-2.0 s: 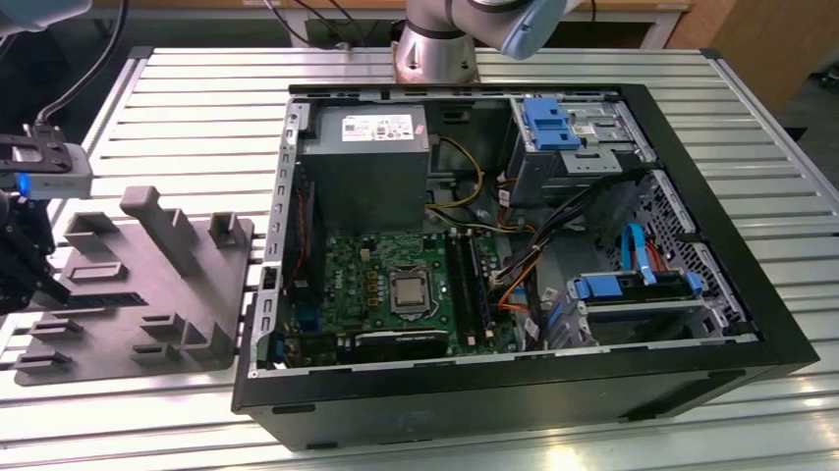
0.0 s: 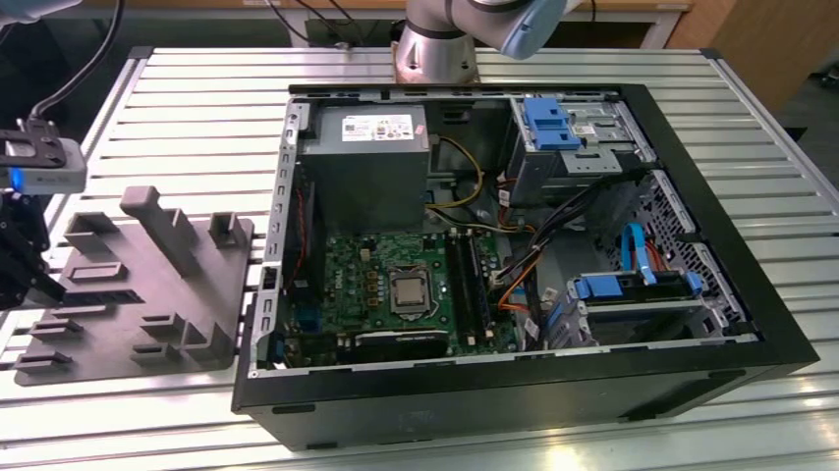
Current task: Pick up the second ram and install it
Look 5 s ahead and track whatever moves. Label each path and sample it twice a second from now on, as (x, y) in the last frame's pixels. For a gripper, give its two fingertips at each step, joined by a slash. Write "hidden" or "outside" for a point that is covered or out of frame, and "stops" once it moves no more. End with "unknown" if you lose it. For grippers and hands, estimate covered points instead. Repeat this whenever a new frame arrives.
black RAM stick: (79, 300) (77, 298) (76, 297) (75, 297) (73, 296) (72, 295) (71, 294) (69, 293) stops
gripper: (54, 303)/(53, 305) (52, 302)/(52, 304) (51, 301)/(50, 302) (49, 300)/(48, 301) (47, 299)/(46, 300) (45, 298)/(44, 299) (44, 297)/(43, 298) (42, 296)/(41, 297) stops

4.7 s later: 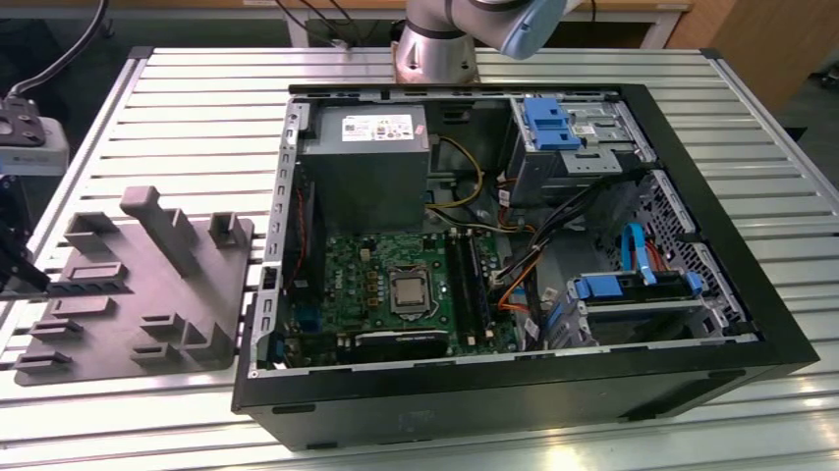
black RAM stick: (66, 290) (65, 290) (63, 288) (62, 287) (60, 286) (59, 285) (58, 284) (57, 283) stops
gripper: (38, 293)/(37, 295) (36, 292)/(35, 294) (33, 291)/(32, 293) (31, 290)/(31, 292) (30, 289)/(29, 291) (28, 288)/(27, 290) (27, 287)/(26, 289) (25, 286)/(24, 288) stops

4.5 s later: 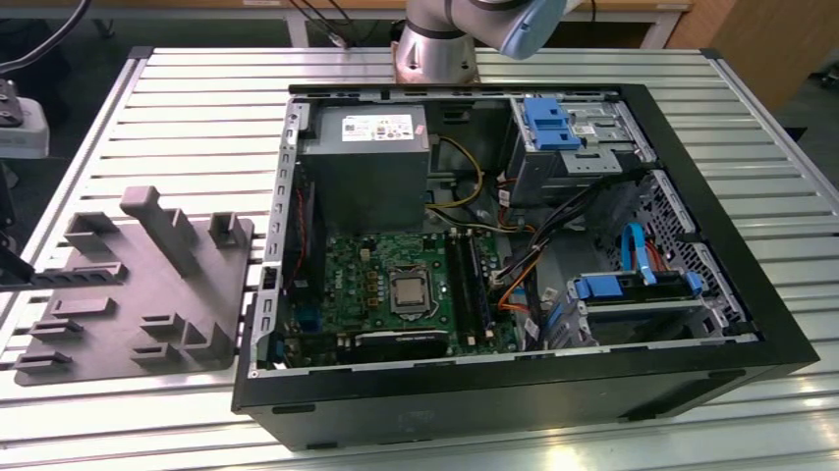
black RAM stick: (54, 280) (52, 279) (50, 278) (48, 277) (46, 276) (44, 275) (42, 275) (39, 274) (37, 273) stops
gripper: (22, 285)/(21, 286) (20, 284)/(19, 285) (18, 283)/(17, 284) (16, 282)/(15, 283) (14, 281)/(13, 283) (12, 280)/(11, 282) (10, 279)/(9, 281) (9, 278)/(8, 280) (7, 277)/(6, 279) stops

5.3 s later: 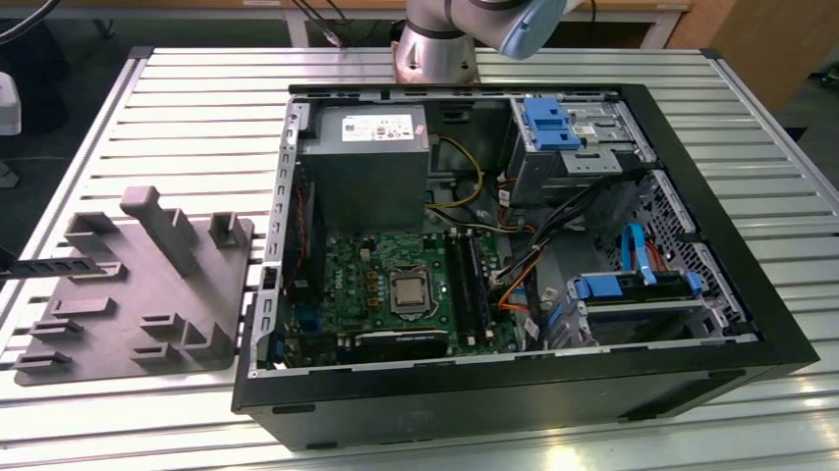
black RAM stick: (31, 268) (29, 267) (27, 265) (25, 264) (23, 262) (20, 261) (18, 259) (15, 258) (13, 257) stops

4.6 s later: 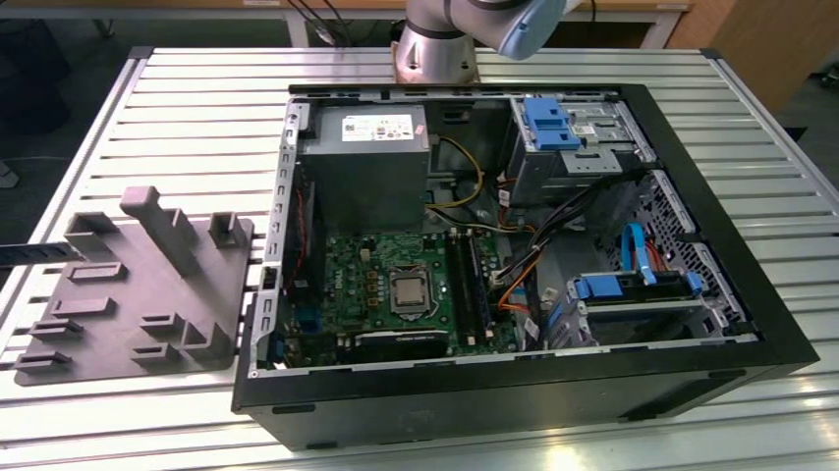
black RAM stick: (10, 255) (8, 253) (5, 251) (3, 250) (1, 248) (0, 245) (0, 243) (0, 240) (0, 237) stops

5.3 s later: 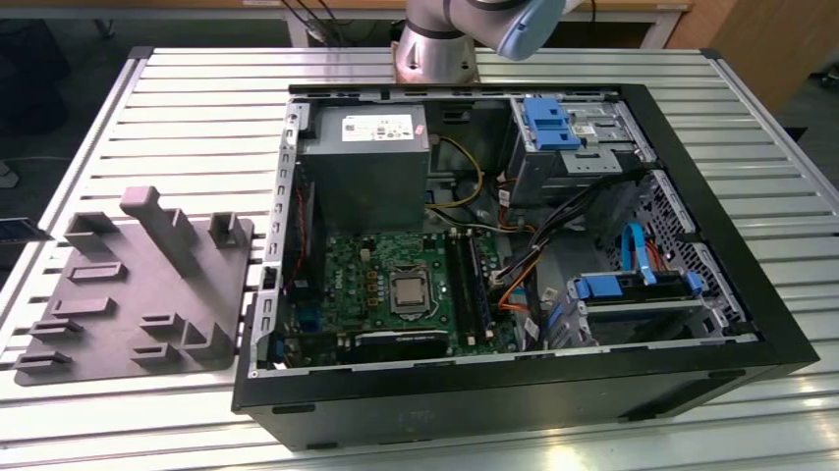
black RAM stick: (0, 230) (0, 228) (0, 225) (0, 222) (0, 220) (0, 216) (0, 214) (0, 212) (0, 210) stops

